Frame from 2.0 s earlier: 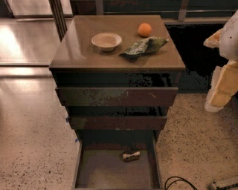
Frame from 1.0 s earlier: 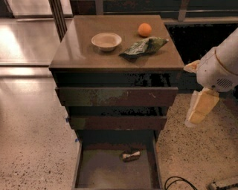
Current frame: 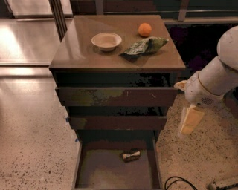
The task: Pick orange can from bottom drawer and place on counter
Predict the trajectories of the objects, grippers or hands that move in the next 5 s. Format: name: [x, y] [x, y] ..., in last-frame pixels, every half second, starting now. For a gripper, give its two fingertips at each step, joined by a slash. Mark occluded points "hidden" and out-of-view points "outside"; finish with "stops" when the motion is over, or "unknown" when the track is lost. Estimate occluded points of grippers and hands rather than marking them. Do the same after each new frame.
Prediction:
robot gripper: [174, 86]/[181, 137] [166, 97]/[172, 145] [158, 108]/[163, 153] [154, 113]/[160, 157] [151, 118]/[157, 161] [147, 123]/[154, 165] [145, 128]/[150, 168] [139, 135]/[145, 171] [137, 139]/[143, 174] [136, 142]/[142, 177] [134, 147]/[139, 180]

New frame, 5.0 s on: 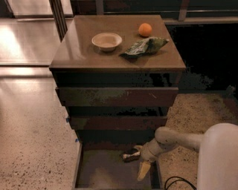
robot gripper: [134, 147]/[139, 180] [135, 149]/[139, 181] [134, 147]/[138, 179] [132, 144]/[137, 176] [130, 143]/[135, 173] [129, 143]/[135, 172] [130, 144]/[135, 172] [130, 146]/[134, 173] [130, 150]/[133, 171] [130, 153]/[131, 167] [129, 154]/[131, 166]

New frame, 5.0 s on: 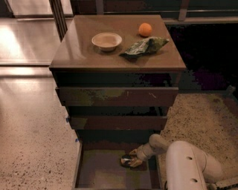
orange can: [129, 160] [128, 159] [123, 154] [122, 149] [121, 143] [120, 138] [119, 134] [119, 122] [119, 114] [119, 107] [119, 101]
robot gripper: [129, 154]/[131, 166] [128, 152]/[129, 165] [123, 147]/[125, 160] [121, 141]/[123, 154] [120, 136]/[123, 149] [119, 131]/[122, 144] [117, 126]/[121, 139] [118, 114]/[122, 128] [118, 105]/[123, 121] [118, 97]/[123, 114] [118, 91]/[123, 108]

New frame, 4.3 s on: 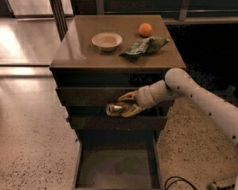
orange can: [119, 109] [119, 103] [119, 96] [119, 88] [119, 75] [117, 57] [103, 43] [86, 38] [76, 32] [82, 30] [87, 34]
robot gripper: [118, 99]/[123, 116] [118, 93]/[123, 110] [118, 87]/[123, 104] [118, 78]/[123, 96] [117, 65]/[123, 84] [116, 45]/[122, 67] [103, 31]/[111, 54] [84, 25]/[94, 48] [72, 20]/[85, 42] [78, 19]/[90, 38] [83, 23]/[95, 41]

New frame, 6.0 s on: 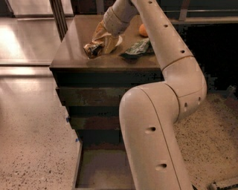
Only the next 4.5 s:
orange can: [96, 48] [98, 55] [98, 58] [97, 59] [96, 59] [97, 59] stops
robot gripper: [93, 39]/[104, 53] [95, 45]/[105, 61] [95, 48]/[104, 64] [94, 49]/[103, 64] [93, 49]/[102, 65] [95, 49]/[103, 65] [95, 49]/[103, 65] [95, 48]/[103, 64] [94, 46]/[106, 67] [93, 42]/[112, 72]

